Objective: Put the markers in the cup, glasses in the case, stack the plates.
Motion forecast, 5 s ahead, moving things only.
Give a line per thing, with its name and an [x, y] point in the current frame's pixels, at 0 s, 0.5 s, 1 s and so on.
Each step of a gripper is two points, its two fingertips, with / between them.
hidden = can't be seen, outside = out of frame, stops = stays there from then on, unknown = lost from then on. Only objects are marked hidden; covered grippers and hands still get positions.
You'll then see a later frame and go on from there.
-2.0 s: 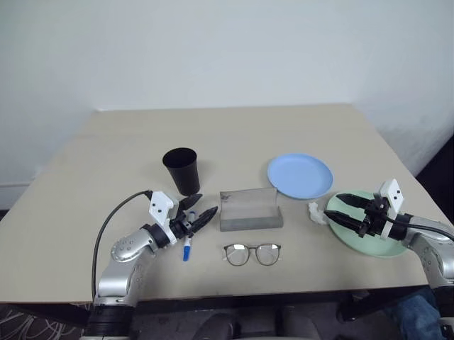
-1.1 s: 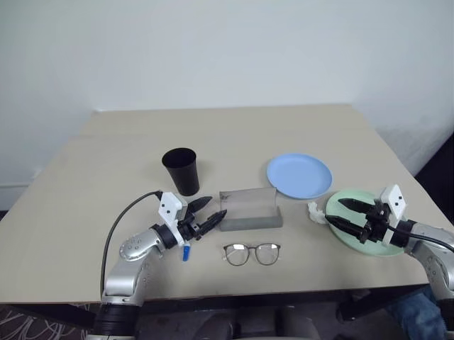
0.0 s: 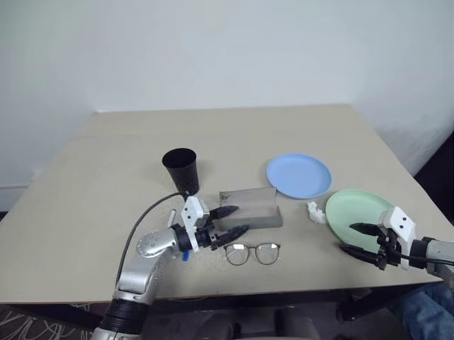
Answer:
green plate: [367, 222] [367, 222] [363, 217] [365, 210] [363, 171] [322, 159] [302, 164] [294, 170] [290, 173] stops
crumpled white tissue: [317, 213] [317, 213] [314, 212] [314, 212] [314, 212] [314, 212] [313, 212] [312, 212] [310, 212] stops
left gripper: [239, 208]/[250, 227] [251, 209]/[262, 229] [250, 208]/[261, 228] [250, 207]/[260, 227] [251, 203]/[262, 221] [247, 195]/[260, 213] stops
right gripper: [349, 226]/[339, 246] [347, 232]/[335, 251] [340, 228]/[337, 232] [341, 220]/[338, 223] [339, 186]/[336, 189] [305, 175]/[302, 178] [293, 173]/[290, 179] [294, 169]/[290, 180] [301, 179]/[297, 195] [306, 196]/[300, 217] [306, 208]/[300, 224]

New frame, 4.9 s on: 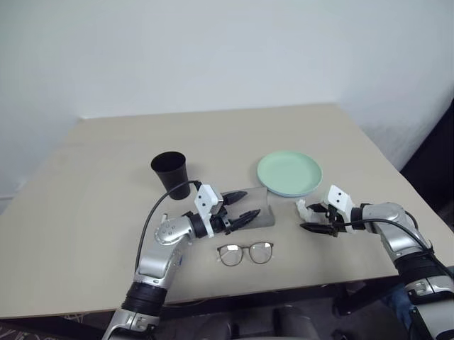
crumpled white tissue: [308, 212] [303, 212] [298, 187] [288, 181] [285, 187] stops
dark-framed eyeglasses: [246, 254] [246, 254] [245, 255] [245, 256] [244, 256] [242, 255] [241, 255] [241, 255] [242, 255] [244, 231] [245, 206]
left gripper: [248, 193]/[260, 210] [248, 193]/[260, 210] [245, 192]/[258, 209] [242, 193]/[256, 210] [242, 199]/[254, 217] [245, 220]/[249, 241] [246, 231]/[247, 249] [245, 238]/[245, 253] [245, 249]/[244, 254] [247, 226]/[246, 230] [249, 203]/[248, 207]
right gripper: [306, 207]/[299, 225] [307, 211]/[304, 217] [302, 185]/[297, 194] [299, 169]/[292, 184] [300, 170]/[291, 192] [293, 201]/[290, 226] [291, 208]/[288, 233] [290, 209]/[286, 234] [289, 208]/[284, 233] [288, 211]/[284, 236] [287, 214]/[284, 240]

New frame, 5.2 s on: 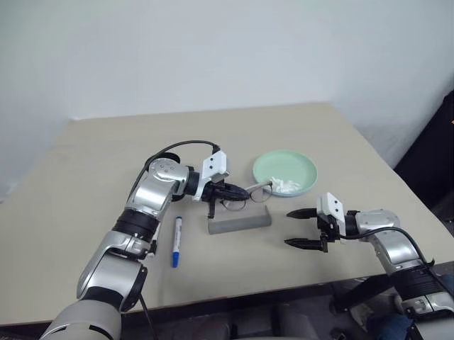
dark-framed eyeglasses: [246, 196] [240, 207] [237, 215] [236, 221] [237, 220] [237, 220] [237, 220] [237, 220] hidden hidden hidden
gray glasses case: [238, 211] [238, 211] [238, 212] [238, 215] [238, 215] [238, 215] [239, 216] [239, 220] [239, 223] stops
left gripper: [250, 194]/[248, 198] [245, 207]/[244, 209] [240, 215]/[239, 217] [240, 221]/[238, 226] [243, 204]/[244, 217] [243, 171]/[246, 182] [234, 187]/[236, 190] [229, 200]/[231, 203] [216, 203]/[218, 205] [198, 208]/[204, 210] [169, 221]/[186, 219]
right gripper: [287, 215]/[284, 241] [286, 215]/[283, 241] [287, 215]/[284, 241] [286, 215]/[284, 241] [286, 214]/[283, 240] [285, 214]/[282, 240] [285, 213]/[282, 239] [285, 212]/[282, 238] [283, 210]/[281, 237] [281, 208]/[279, 235] [277, 206]/[277, 232]

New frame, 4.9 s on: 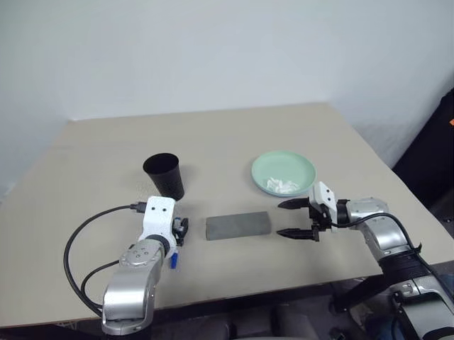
blue-capped marker: [177, 242] [177, 242] [182, 228] [188, 210] [178, 153] [160, 140] [174, 176] hidden [169, 176] stops
left gripper: [169, 220]/[187, 219] [172, 222]/[185, 220] [183, 207]/[193, 207] [196, 188]/[203, 190] [185, 130]/[193, 133] [152, 104]/[166, 107] [153, 110]/[179, 117] [167, 112]/[192, 119] [148, 176]/[171, 181] [138, 220]/[161, 219] [147, 222]/[166, 222]

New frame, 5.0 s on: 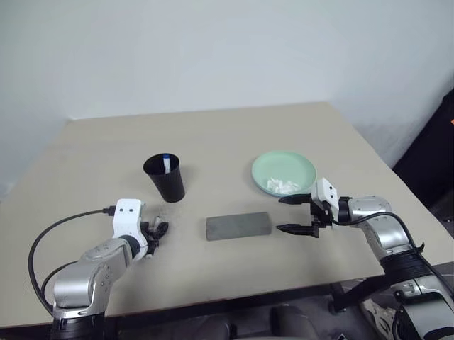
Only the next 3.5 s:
black-capped marker: [152, 237] [148, 237] [190, 195] [175, 134] [164, 144] hidden [167, 178] [167, 178]
left gripper: [147, 222]/[166, 222] [150, 222]/[156, 222] [203, 179]/[208, 182] [179, 117]/[186, 119] [164, 120]/[174, 123] [159, 117]/[184, 125] [182, 166]/[201, 178] [189, 190]/[204, 203]
right gripper: [278, 200]/[276, 227] [279, 199]/[276, 226] [277, 199]/[275, 226] [275, 187]/[271, 214] [277, 186]/[273, 212] [277, 187]/[272, 213] [283, 188]/[276, 213] [290, 193]/[283, 217]

